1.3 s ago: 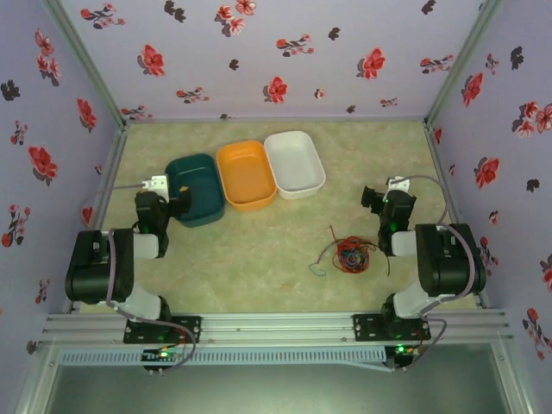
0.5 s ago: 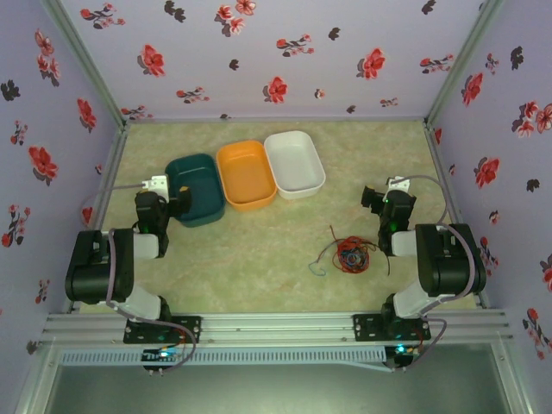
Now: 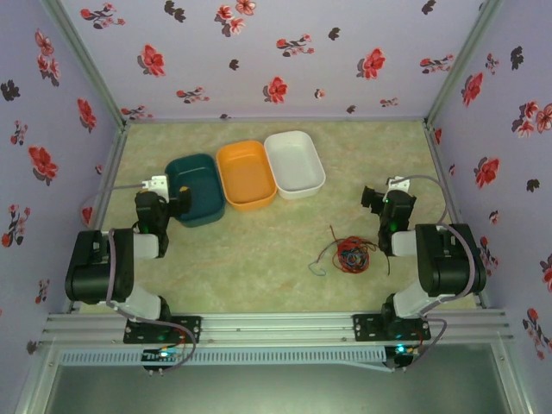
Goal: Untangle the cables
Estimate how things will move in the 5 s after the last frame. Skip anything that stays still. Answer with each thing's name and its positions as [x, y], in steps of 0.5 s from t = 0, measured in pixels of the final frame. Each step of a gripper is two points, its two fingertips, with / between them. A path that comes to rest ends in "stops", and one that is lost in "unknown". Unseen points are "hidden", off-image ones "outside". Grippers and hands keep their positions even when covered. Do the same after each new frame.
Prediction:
red cable: [352, 254] [352, 254] [352, 254] [352, 254] [351, 254] [348, 253] [340, 250] [329, 244] [318, 236] stops
red cable: [352, 255] [352, 255] [352, 255] [352, 255] [351, 255] [348, 255] [340, 252] [329, 246] [318, 238] stops
red cable: [350, 253] [350, 253] [350, 253] [350, 253] [349, 253] [346, 253] [339, 250] [327, 244] [315, 236] stops
bundle of black, blue and red cables: [349, 255] [349, 255] [349, 255] [349, 255] [349, 255] [345, 255] [338, 253] [326, 248] [316, 241] [315, 239] [313, 238]
robot's left gripper: [153, 190]/[182, 189] [152, 192]/[182, 190] [136, 185]/[169, 180] [211, 188]/[240, 190] [291, 208]/[314, 226] [311, 228]/[323, 241] [320, 233]/[326, 239] [305, 230]/[310, 234] [293, 218]/[302, 226] [301, 221]/[310, 229] [301, 217]/[308, 221]
robot's right gripper: [373, 188]/[402, 194] [374, 187]/[403, 193] [393, 177]/[424, 190] [390, 209]/[417, 227] [359, 240]/[380, 252] [348, 236]/[364, 246] [345, 234]/[350, 238] [330, 227]/[330, 227] [310, 211]/[318, 216] [338, 214]/[348, 220] [337, 228]/[346, 233]

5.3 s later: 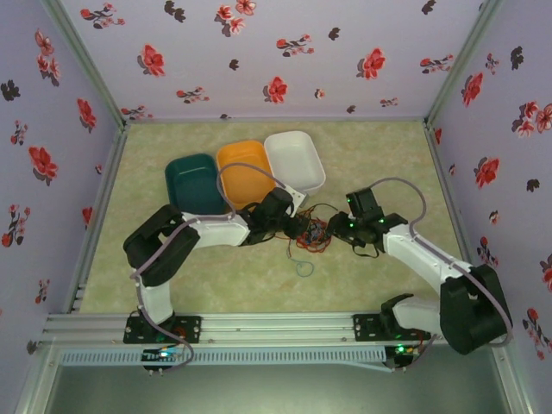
red cable: [315, 234] [315, 234] [315, 235] [314, 234] [315, 232] [325, 220] [342, 204] [341, 182] [321, 151] [306, 141] [299, 154]
robot's left gripper: [301, 218]/[306, 221] [301, 220]/[307, 223] [303, 221]/[308, 224] [303, 221]/[308, 224] [299, 224]/[305, 227] [290, 232]/[293, 233] [290, 231]/[293, 232] [279, 218]/[289, 224] [244, 198]/[273, 207] [221, 196]/[253, 200] [216, 198]/[247, 200]
robot's right gripper: [331, 228]/[341, 232] [328, 229]/[337, 233] [323, 229]/[334, 234] [325, 232]/[329, 233] [329, 226]/[330, 227] [341, 208]/[341, 208] [361, 191]/[361, 192] [365, 171]/[365, 171] [338, 136]/[339, 136] [322, 123]/[322, 123] [307, 140]/[308, 140]

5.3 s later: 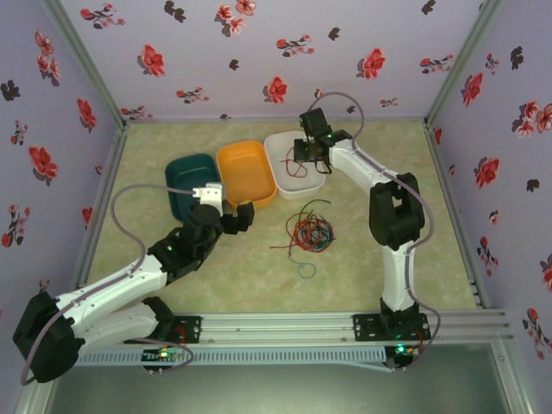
robot's left gripper: [215, 199]/[247, 201] [217, 200]/[248, 201] [227, 200]/[258, 203] [256, 201]/[284, 206] [291, 208]/[310, 215] [298, 220]/[306, 223] [301, 228]/[306, 230] stops
robot's right gripper: [303, 152]/[304, 152] [299, 162]/[307, 162] [310, 157]/[323, 157] [334, 198]/[346, 200] [339, 214]/[352, 218] [323, 216]/[334, 221] [315, 221]/[323, 225] [313, 228]/[320, 231] [311, 226]/[317, 229] [316, 225]/[324, 229] [312, 228]/[320, 231]

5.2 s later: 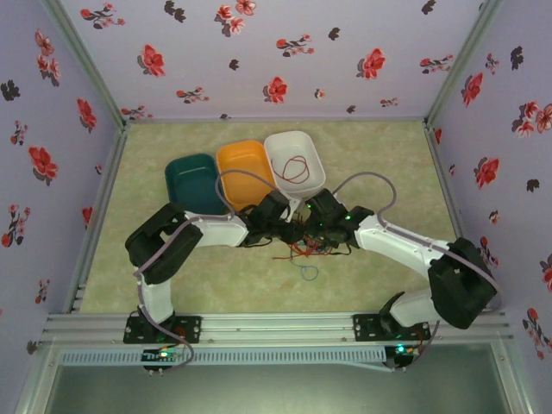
red cable: [315, 237] [314, 235] [316, 232] [317, 229] [328, 207] [352, 166] [348, 162] [330, 143] [302, 139] [291, 155] [291, 162]
robot's left gripper: [300, 230]/[304, 231] [300, 230]/[303, 231] [301, 230]/[302, 231] [301, 232]/[301, 232] [301, 233]/[301, 233] [299, 234]/[299, 234] [291, 218]/[305, 225] [248, 197]/[277, 208] [226, 202]/[257, 209] stops
robot's right gripper: [309, 230]/[317, 233] [310, 229]/[310, 229] [316, 213]/[316, 213] [323, 198]/[323, 198] [339, 171]/[339, 172] [367, 150]/[367, 150] [362, 137]/[363, 137] [332, 110]/[333, 110] [302, 106]/[303, 106] [293, 128]/[293, 128] [290, 155]/[290, 155]

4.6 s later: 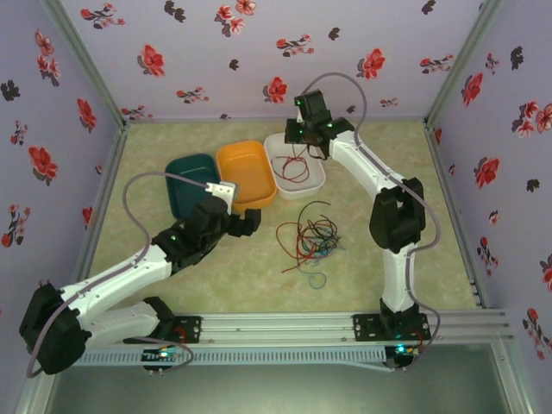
robot's left gripper: [225, 202]/[255, 209] [225, 203]/[255, 209] [225, 203]/[255, 209] [225, 204]/[255, 209] [224, 204]/[255, 208] [228, 206]/[258, 209] [249, 209]/[277, 214] [264, 219]/[284, 224] [269, 230]/[286, 233] [275, 238]/[290, 241] [274, 242]/[285, 244]
robot's right gripper: [292, 131]/[292, 131] [289, 159]/[290, 159] [287, 162]/[288, 162] [287, 157]/[300, 157] [296, 155]/[315, 154] [323, 187]/[341, 187] [332, 212]/[348, 214] [329, 221]/[345, 224] [332, 220]/[352, 223] stops

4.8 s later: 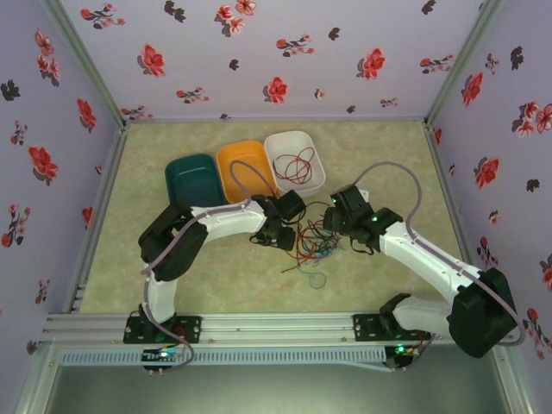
red cable: [297, 240] [294, 235] [291, 231] [288, 227] [266, 202] [245, 180] [263, 147] [291, 124] [309, 143] [299, 153] [293, 156]
robot's left gripper: [272, 242]/[287, 245] [276, 242]/[277, 242] [278, 229]/[278, 229] [271, 216]/[272, 216] [253, 193]/[253, 193] [226, 170]/[227, 170] [242, 132]/[242, 132] [274, 111]/[274, 111] [295, 128]/[295, 128] [283, 143]/[283, 143] [269, 146]/[270, 146]
robot's right gripper: [332, 218]/[353, 223] [331, 217]/[352, 222] [317, 217]/[346, 222] [311, 228]/[340, 231] [316, 231]/[345, 236] [323, 232]/[351, 239] [324, 218]/[353, 226] [335, 204]/[366, 213] [346, 200]/[378, 210] stops

